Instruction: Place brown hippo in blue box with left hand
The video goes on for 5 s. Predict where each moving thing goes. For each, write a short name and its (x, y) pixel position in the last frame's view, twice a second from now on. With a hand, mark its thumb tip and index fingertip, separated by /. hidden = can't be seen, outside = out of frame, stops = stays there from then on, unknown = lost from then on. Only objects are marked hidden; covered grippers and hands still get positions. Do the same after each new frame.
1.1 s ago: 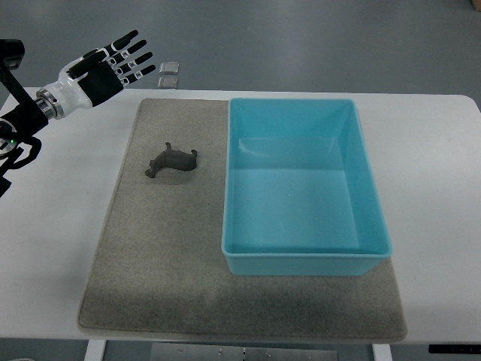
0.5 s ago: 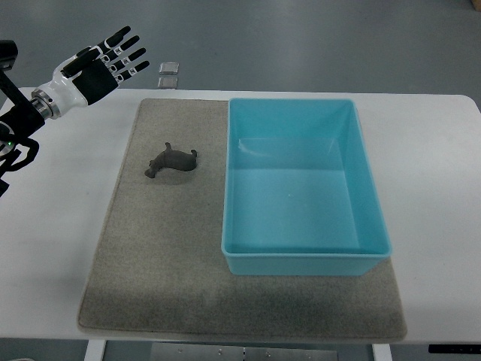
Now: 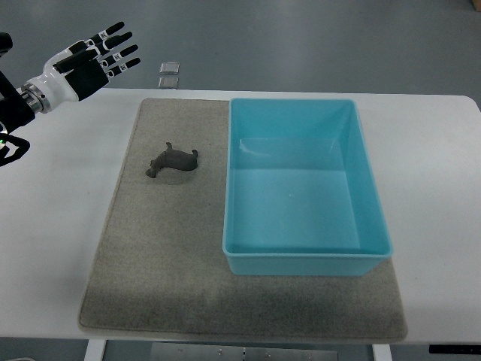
brown toy hippo: (173, 160) (173, 160) (173, 160) (173, 160) (173, 160) (173, 160) (173, 156) (172, 152) (169, 148) (168, 116) (207, 77)
black and white robot hand: (121, 38)/(123, 23) (126, 41)/(121, 9) (140, 101)/(149, 42) (156, 158)/(179, 99) (163, 174)/(192, 121) (163, 176)/(189, 137) (166, 166)/(184, 145) (166, 158)/(181, 143) (164, 155)/(179, 140) (162, 125)/(178, 108) (199, 85)/(218, 67)

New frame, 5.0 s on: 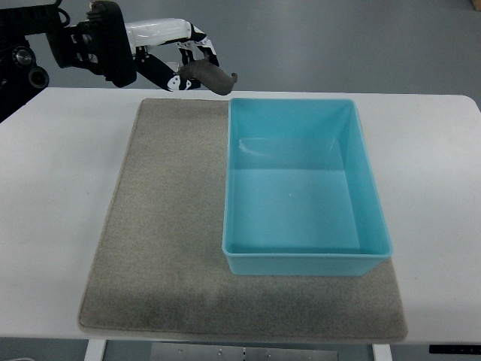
brown toy hippo: (207, 76) (281, 133) (295, 163) (299, 180) (292, 190) stops
black and white robot hand: (200, 84)/(219, 66) (273, 139)/(294, 124) (286, 166)/(310, 150) (295, 171)/(326, 136) (284, 135)/(311, 65) (215, 60)/(210, 7) (137, 64)/(136, 48) (122, 49)/(123, 37) (119, 40)/(121, 28) stops

